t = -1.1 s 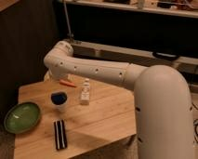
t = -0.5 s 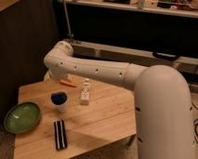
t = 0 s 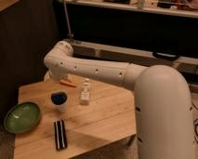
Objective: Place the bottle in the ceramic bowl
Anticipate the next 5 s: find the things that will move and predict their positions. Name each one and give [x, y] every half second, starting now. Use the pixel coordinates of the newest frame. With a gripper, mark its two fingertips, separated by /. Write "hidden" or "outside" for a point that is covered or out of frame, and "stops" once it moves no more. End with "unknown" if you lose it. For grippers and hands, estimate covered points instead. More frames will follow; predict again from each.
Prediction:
small white bottle: [85, 92] [85, 92] [85, 92] [85, 92] [85, 92] [85, 92] [85, 92] [83, 92] [82, 91] [77, 77] [62, 63]
robot gripper: [44, 81]/[70, 80] [45, 81]/[70, 80] [45, 81]/[70, 80] [64, 78]/[89, 78] [77, 80]/[100, 80] [77, 85]/[98, 85] [73, 90]/[94, 91] [77, 93]/[89, 93] [77, 92]/[87, 92] [72, 79]/[83, 78] [55, 65]/[67, 63]

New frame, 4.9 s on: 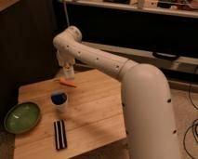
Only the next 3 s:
small white bottle: [67, 64] [39, 60] [27, 70] [27, 85] [27, 92] [21, 95] [20, 97]
robot gripper: [61, 66]/[73, 64] [31, 62]/[44, 58] [18, 72]/[30, 67] [19, 87]/[30, 81] [19, 94]/[28, 87] [14, 97]/[23, 91] [12, 99]/[21, 92]

